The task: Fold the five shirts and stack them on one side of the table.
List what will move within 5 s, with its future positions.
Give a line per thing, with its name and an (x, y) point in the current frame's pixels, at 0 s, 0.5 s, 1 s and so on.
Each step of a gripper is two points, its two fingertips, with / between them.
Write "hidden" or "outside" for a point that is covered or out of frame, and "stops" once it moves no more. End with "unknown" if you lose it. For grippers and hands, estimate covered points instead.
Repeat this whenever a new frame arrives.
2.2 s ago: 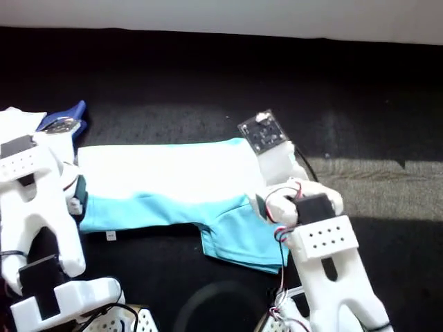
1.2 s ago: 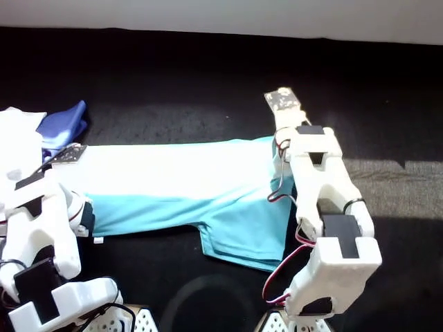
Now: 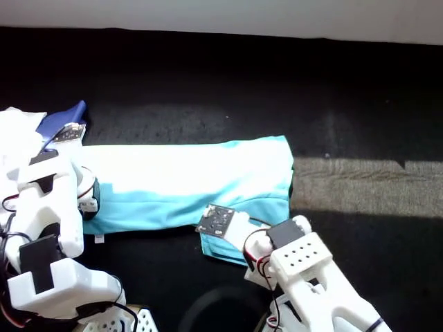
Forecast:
turquoise shirt: (192, 192) (192, 191) (192, 190) (190, 188) (186, 183) (184, 180) stops
left gripper: (80, 202)/(89, 202) (80, 202)/(89, 202) (80, 202)/(89, 202) (80, 202)/(89, 202) (80, 202)/(89, 202) (80, 202)/(89, 202) (80, 202)/(89, 202) (80, 202)/(89, 202) (80, 202)/(89, 202) (77, 200)/(90, 199) (68, 195)/(93, 190)
right gripper: (248, 263)/(255, 249) (255, 266)/(260, 259) (261, 252)/(265, 244) (258, 222)/(262, 215) (249, 178)/(254, 171) (234, 151)/(241, 143) (211, 149)/(221, 141) (184, 159)/(194, 151) (172, 195)/(178, 190) (199, 188)/(206, 183) (259, 141)/(269, 138)

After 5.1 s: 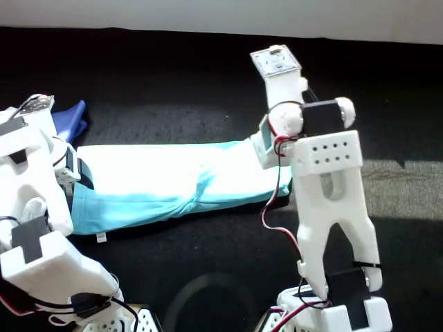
turquoise shirt: (181, 180) (181, 180) (181, 180) (181, 180) (168, 181) (192, 180) (215, 175) (222, 174) (225, 174) (227, 173) (229, 172)
left gripper: (66, 194)/(93, 189) (68, 193)/(98, 187) (75, 194)/(102, 188) (83, 192)/(96, 190) (70, 188)/(78, 187) (165, 182)/(172, 183) (207, 160)/(214, 163) (240, 158)/(247, 161) (254, 155)/(266, 160) (263, 151)/(284, 158) (242, 150)/(260, 156)
right gripper: (271, 132)/(281, 129) (330, 140)/(339, 139) (374, 141)/(383, 142) (391, 149)/(401, 152) (343, 223)/(352, 224) (334, 250)/(342, 252) stops

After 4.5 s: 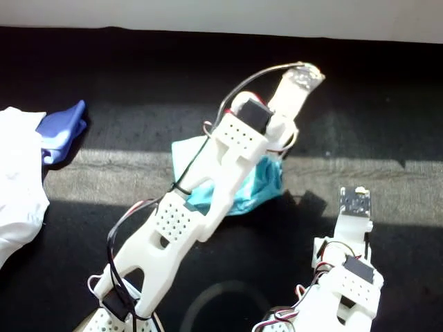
left gripper: (263, 151)/(284, 158) (242, 150)/(260, 156) (208, 167)/(218, 170) (195, 166)/(204, 169) (182, 166)/(191, 167) (169, 165)/(177, 166) (143, 169)/(152, 171) (111, 187)/(121, 187) (88, 211)/(97, 209) (90, 214)/(99, 212) (90, 214)/(99, 212)
right gripper: (334, 250)/(342, 252) (334, 250)/(342, 252) (334, 250)/(342, 252) (334, 250)/(342, 252) (334, 250)/(342, 252) (334, 250)/(342, 252) (335, 219)/(345, 220) (318, 185)/(332, 185) (280, 159)/(300, 156) (257, 157)/(283, 153) (257, 170)/(279, 166)

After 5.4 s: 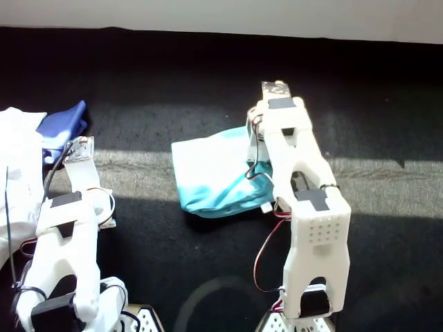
turquoise shirt: (230, 171) (310, 140) (340, 125) (355, 117) stops
left gripper: (90, 214)/(99, 212) (90, 214)/(99, 212) (90, 214)/(99, 212) (90, 214)/(99, 212) (90, 214)/(99, 212) (90, 214)/(99, 212) (90, 214)/(99, 212) (90, 214)/(99, 212) (90, 214)/(99, 212) (84, 214)/(93, 212) (74, 214)/(83, 212)
right gripper: (269, 166)/(278, 165) (350, 131)/(358, 133) (376, 121)/(385, 124) (385, 116)/(396, 119) (385, 105)/(404, 109) (387, 86)/(409, 92) (379, 49)/(401, 55) (365, 48)/(390, 54) (340, 106)/(360, 109) (311, 174)/(326, 174) (311, 199)/(325, 199)

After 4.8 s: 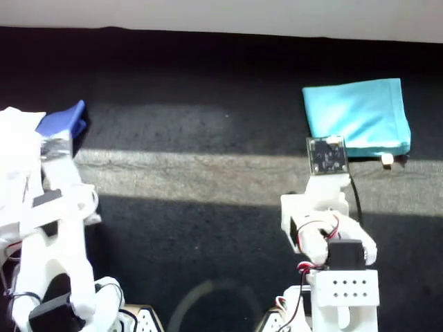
white shirt: (19, 180) (19, 180) (19, 180) (31, 177) (69, 175) (137, 183) (153, 186) (158, 183) stops
left gripper: (74, 214)/(83, 212) outside outside outside (61, 161)/(70, 161) (146, 160)/(154, 163) (153, 154)/(162, 157) (122, 144)/(133, 146) (121, 152)/(135, 155) (136, 151)/(151, 154) (147, 144)/(162, 147)

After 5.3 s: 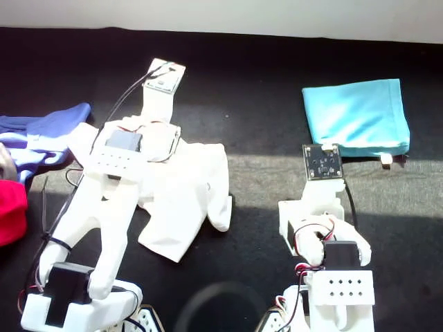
left gripper: (153, 139)/(168, 142) (154, 138)/(163, 140) (152, 163)/(161, 165) (170, 183)/(179, 187) (132, 136)/(148, 137) (152, 144)/(175, 148) (157, 145)/(181, 149) (153, 144)/(176, 146) (155, 146)/(176, 147) (167, 152)/(185, 155) (174, 157)/(184, 159)

